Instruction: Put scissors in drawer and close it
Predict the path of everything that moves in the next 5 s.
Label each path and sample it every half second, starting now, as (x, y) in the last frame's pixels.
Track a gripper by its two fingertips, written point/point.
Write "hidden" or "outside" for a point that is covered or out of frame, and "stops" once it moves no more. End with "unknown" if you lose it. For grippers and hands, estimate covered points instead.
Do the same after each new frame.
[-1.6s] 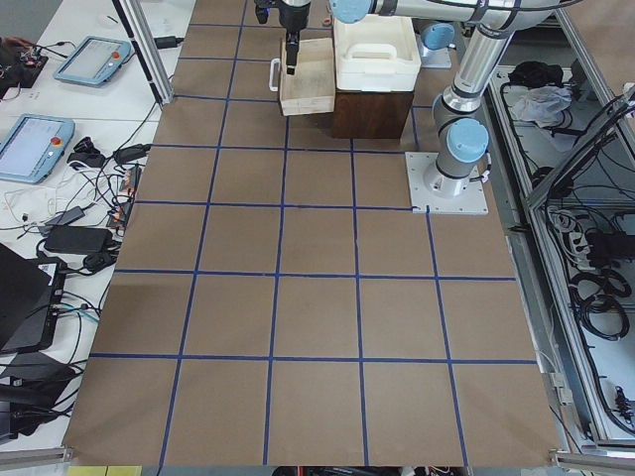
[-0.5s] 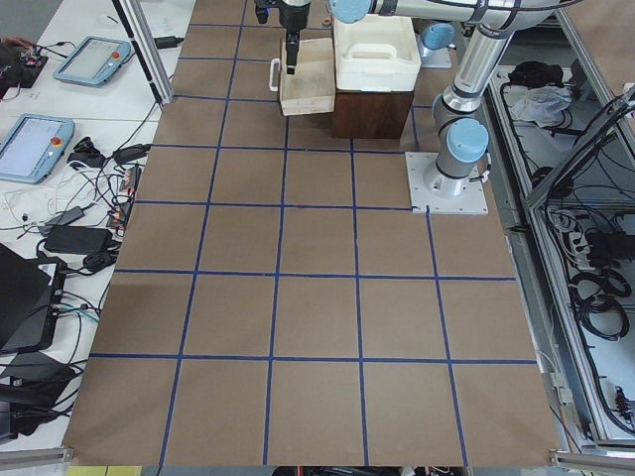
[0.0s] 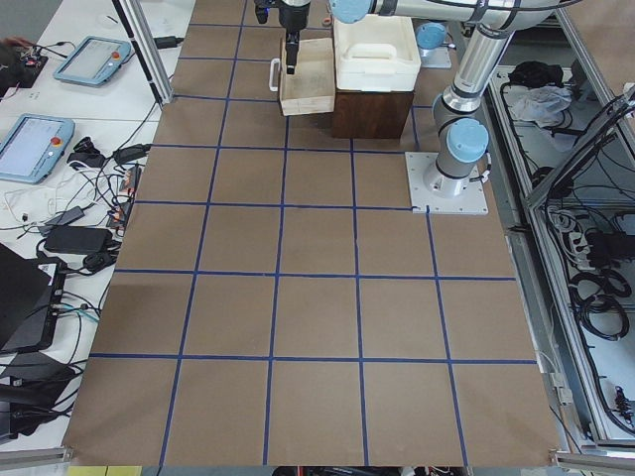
orange-handled scissors: (329, 19) (329, 19) (329, 19) (329, 19) (329, 19) (329, 19) (328, 15) (325, 9) (323, 4) hidden hidden

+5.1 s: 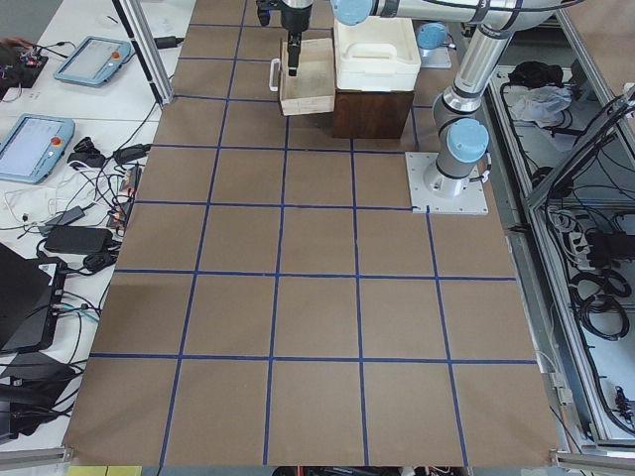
orange-handled scissors: hidden hidden hidden (310, 68) (309, 74) (306, 80) stops
left gripper: (293, 76)/(293, 72) (293, 76)/(293, 72) (293, 76)/(293, 72) (293, 76)/(293, 72) (293, 76)/(293, 72) (292, 76)/(292, 72) (290, 73)/(290, 69) (276, 80)/(276, 76) (262, 86)/(262, 82) (252, 93)/(252, 89) (251, 99)/(251, 95)
right gripper: outside outside outside (307, 63)/(313, 63) (304, 67)/(313, 67) (299, 62)/(316, 62) (297, 48)/(316, 48) outside outside outside outside

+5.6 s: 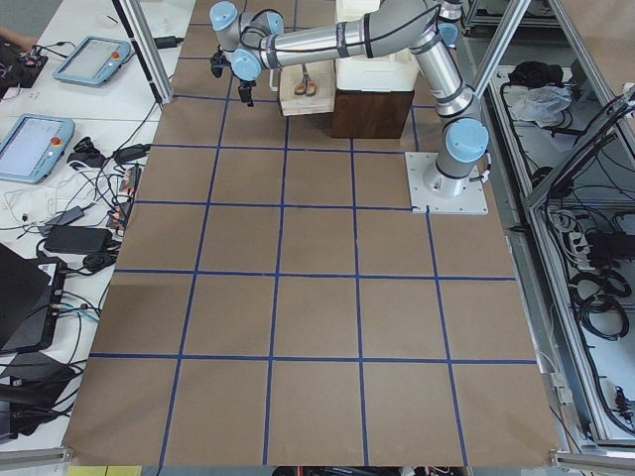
orange-handled scissors: (306, 81) (307, 81) (309, 81) (311, 80) (315, 80) (319, 79) (323, 78) (327, 78) hidden hidden hidden
wooden drawer with white handle: (307, 76) (309, 76) (311, 76) (313, 76) (317, 76) (321, 76) (326, 75) (331, 75) (337, 75) (343, 75) (346, 75)
left gripper: (250, 106)/(250, 102) (257, 105)/(257, 101) (264, 105)/(264, 101) (271, 104)/(271, 100) (276, 103)/(276, 99) (280, 102)/(280, 98) (285, 101)/(285, 97) (291, 100)/(291, 96) (296, 99)/(296, 95) (302, 98)/(302, 94) (308, 97)/(308, 93)

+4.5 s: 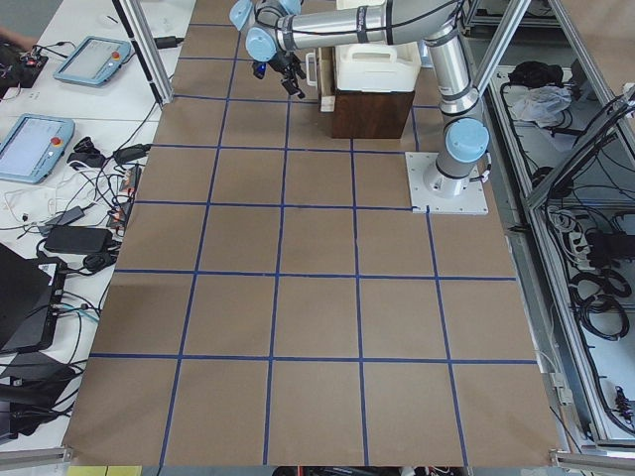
wooden drawer with white handle: (343, 75) (346, 75) (349, 75) (353, 75) stops
left gripper: (302, 98)/(302, 94) (308, 97)/(308, 93) (315, 96)/(315, 92) (322, 95)/(322, 91) (327, 95)/(327, 91) (325, 93)/(325, 89) (314, 87)/(314, 83) (301, 79)/(301, 75) (300, 68)/(300, 64) (299, 61)/(299, 57) (298, 68)/(298, 64)

